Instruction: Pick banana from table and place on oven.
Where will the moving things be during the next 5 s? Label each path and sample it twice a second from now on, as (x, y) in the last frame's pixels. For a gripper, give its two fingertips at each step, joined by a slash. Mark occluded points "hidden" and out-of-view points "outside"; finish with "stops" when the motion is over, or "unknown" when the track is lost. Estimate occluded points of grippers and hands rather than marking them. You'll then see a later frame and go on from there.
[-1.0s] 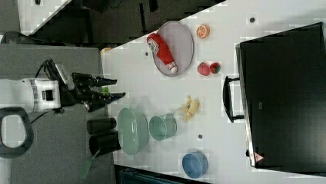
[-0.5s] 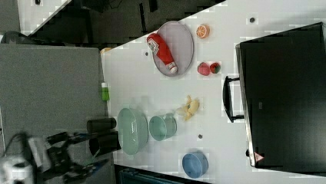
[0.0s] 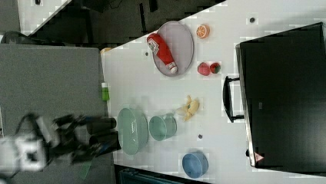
yellow plush peeled banana: (190, 108) (190, 108) (190, 108) (190, 108) (190, 108) (179, 105) (148, 96) (117, 87) (187, 97) (251, 106) (270, 108)
black robot gripper: (101, 118)/(112, 144) (141, 110)/(152, 130) (173, 104)/(183, 119) (178, 105)/(187, 117) (184, 105)/(191, 114) (176, 102)/(183, 110) (144, 93)/(153, 101) (111, 83)/(123, 92) (179, 94)/(190, 104) (241, 104)/(250, 116) (262, 108)/(271, 124)

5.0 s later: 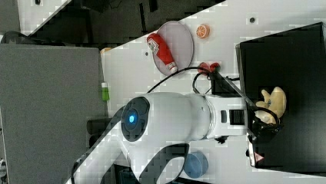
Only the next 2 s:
black robot gripper: (264, 109)/(273, 125) (202, 102)/(218, 121) (150, 97)/(169, 119) (129, 99)/(143, 120) (115, 101)/(125, 121)

